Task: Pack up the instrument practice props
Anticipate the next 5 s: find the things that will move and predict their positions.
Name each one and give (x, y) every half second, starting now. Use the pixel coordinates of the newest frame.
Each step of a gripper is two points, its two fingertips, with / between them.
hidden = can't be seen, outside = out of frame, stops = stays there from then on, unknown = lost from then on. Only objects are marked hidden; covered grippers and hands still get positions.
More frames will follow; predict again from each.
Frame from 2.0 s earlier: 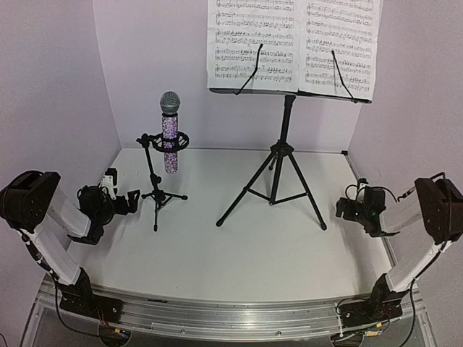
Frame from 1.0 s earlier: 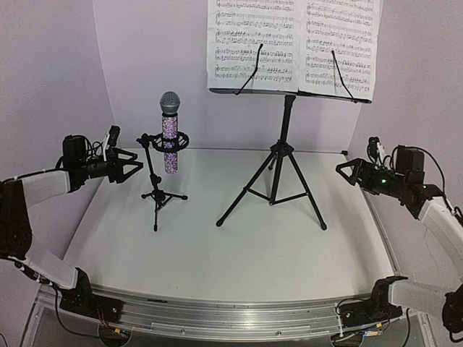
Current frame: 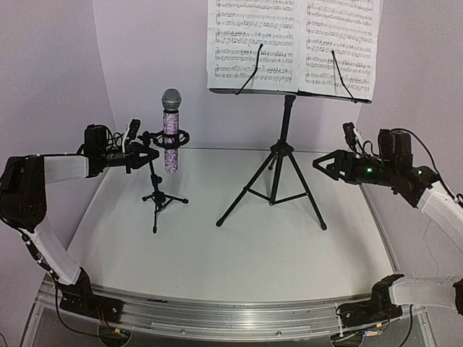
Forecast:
purple glitter microphone: (171, 130) (168, 136) (167, 140) (168, 140) (169, 139) (169, 139) (171, 139) (171, 139) (171, 138) (156, 152) (146, 155)
small black tripod microphone stand: (161, 174) (156, 184) (157, 189) (158, 189) (158, 188) (158, 188) (158, 188) (158, 188) (159, 187) (157, 192) (154, 192)
robot's left gripper: (157, 153)/(157, 154) (151, 162)/(151, 163) (149, 168)/(151, 169) (150, 168)/(151, 169) (150, 168)/(152, 169) (151, 168)/(152, 168) (151, 167)/(153, 168) (151, 167)/(153, 168) stops
robot's right gripper: (314, 163)/(327, 168) (224, 175)/(239, 178) (174, 199)/(185, 206) (155, 194)/(161, 200) (158, 192)/(163, 199) (159, 190)/(162, 194) (159, 190)/(162, 195) (158, 192)/(160, 196) (158, 193)/(160, 195) (158, 196)/(161, 192) (158, 196)/(160, 191)

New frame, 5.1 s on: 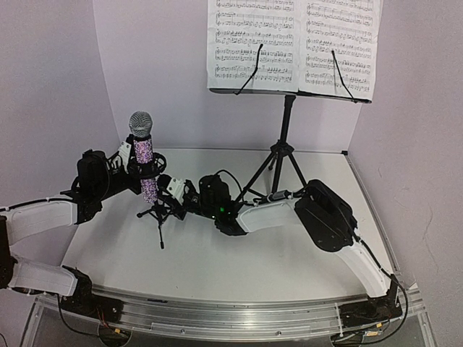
robot's right gripper: (158, 196)/(160, 190) (161, 221)/(177, 207) (154, 202)/(161, 211) (163, 189)/(167, 199) (163, 190)/(165, 196) (163, 190)/(164, 194) (162, 196)/(164, 193) (162, 196)/(163, 191) (162, 210)/(172, 198) (168, 193)/(175, 202) (166, 187)/(170, 196)

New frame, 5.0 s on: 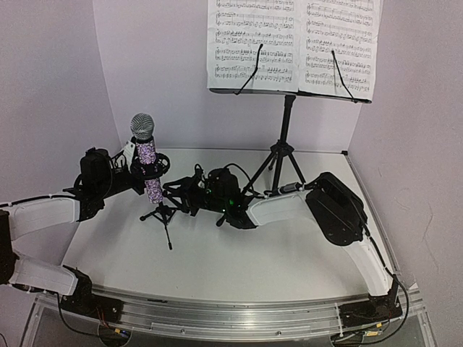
purple glitter microphone: (148, 157) (148, 157) (148, 157) (149, 159) (149, 165) (149, 175) (154, 187) (179, 191) (182, 189) (183, 188) (177, 185)
small black tripod microphone stand: (157, 194) (157, 194) (157, 194) (158, 195) (158, 198) (159, 203) (161, 210) (168, 209) (169, 208) (168, 208) (165, 206)
robot's left gripper: (160, 166)/(161, 166) (160, 166)/(161, 166) (160, 165)/(161, 166) (161, 166)/(163, 167) (162, 167)/(163, 168) (162, 179)/(163, 180) (159, 186)/(166, 190) (157, 189)/(163, 194) (154, 191)/(163, 204) (152, 180)/(160, 194) (157, 179)/(160, 188)
robot's right gripper: (166, 186)/(169, 196) (166, 189)/(168, 195) (166, 192)/(167, 195) (167, 195)/(169, 194) (166, 199)/(169, 191) (171, 212)/(181, 191) (174, 185)/(187, 173) (175, 187)/(188, 188) (170, 177)/(185, 174) (167, 174)/(177, 168) (159, 176)/(168, 166)

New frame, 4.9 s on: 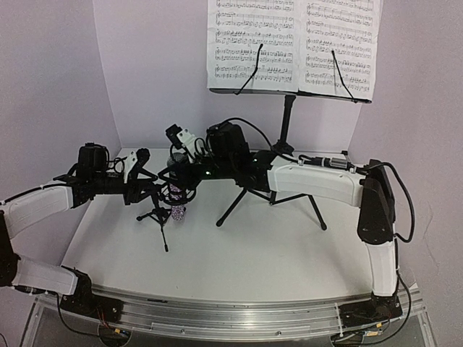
purple glitter microphone: (178, 186) (173, 182) (172, 178) (170, 162) (167, 156) (162, 158) (160, 137) (162, 129) (171, 141) (177, 174) (183, 213)
small black tripod microphone stand: (166, 207) (162, 204) (160, 203) (159, 202) (158, 201) (158, 200) (160, 198) (160, 196) (160, 196) (152, 184) (143, 170)
robot's left gripper: (157, 178)/(160, 188) (158, 180)/(159, 188) (159, 181)/(159, 186) (159, 180)/(159, 186) (159, 179)/(159, 185) (159, 179)/(159, 184) (158, 174)/(159, 186) (154, 175)/(154, 189) (149, 179)/(152, 191) (153, 183)/(155, 190) (138, 162)/(142, 167)
robot's right gripper: (161, 175)/(170, 166) (156, 173)/(164, 163) (155, 166)/(164, 157) (152, 143)/(162, 135) (149, 144)/(157, 133) (140, 155)/(145, 139) (138, 134)/(146, 118) (138, 119)/(148, 104) (149, 110)/(160, 99) (157, 170)/(167, 163) (161, 194)/(171, 188)

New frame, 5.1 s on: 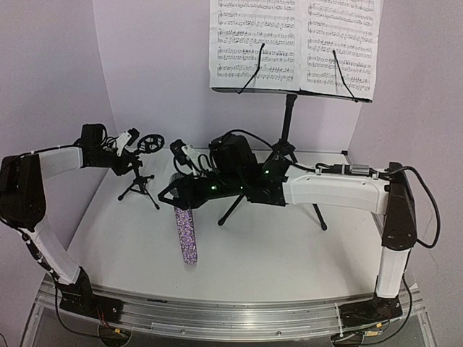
purple glitter microphone: (184, 218) (180, 220) (171, 198) (160, 188) (152, 184) (123, 205) (107, 216) (103, 218) (102, 218) stops
robot's left gripper: (135, 158)/(139, 163) (126, 148)/(140, 160) (118, 126)/(131, 136) (147, 181)/(154, 196) (155, 186)/(157, 190) (118, 199)/(125, 202) (101, 226)/(109, 227) (99, 220)/(109, 219) (90, 202)/(107, 203) (114, 147)/(127, 160) (214, 190)/(222, 209)
robot's right gripper: (161, 196)/(171, 191) (160, 195)/(172, 193) (161, 166)/(175, 168) (156, 149)/(169, 153) (149, 151)/(161, 158) (158, 182)/(183, 189) (167, 179)/(195, 183) (174, 201)/(202, 198) (205, 216)/(232, 203) (296, 201)/(319, 196) (295, 184)/(314, 176)

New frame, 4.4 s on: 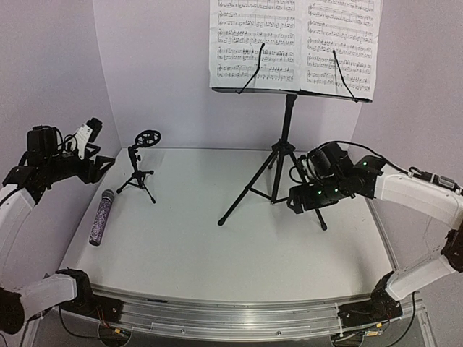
black tripod music stand: (289, 109) (289, 109) (289, 109) (275, 111) (248, 111) stops
white sheet music page: (255, 39) (255, 39) (255, 39) (237, 40) (205, 40) stops
white sheet music page: (340, 44) (340, 44) (340, 44) (327, 44) (297, 42) stops
robot's left gripper: (100, 150)/(114, 161) (209, 188)/(216, 207) (236, 194)/(243, 208) (228, 203)/(230, 205) (204, 207)/(205, 209) (200, 206)/(207, 218) (186, 176)/(194, 195) (145, 96)/(155, 107) (143, 34)/(160, 30) (151, 45)/(165, 42) (161, 50)/(168, 48)
robot's right gripper: (289, 204)/(313, 198) (296, 186)/(316, 179) (293, 185)/(304, 179) (288, 184)/(290, 183) (261, 186)/(263, 184) (252, 193)/(262, 184) (272, 196)/(293, 182) (243, 157)/(258, 151) (199, 62)/(215, 73) (191, 60)/(201, 67) (191, 66)/(192, 66)

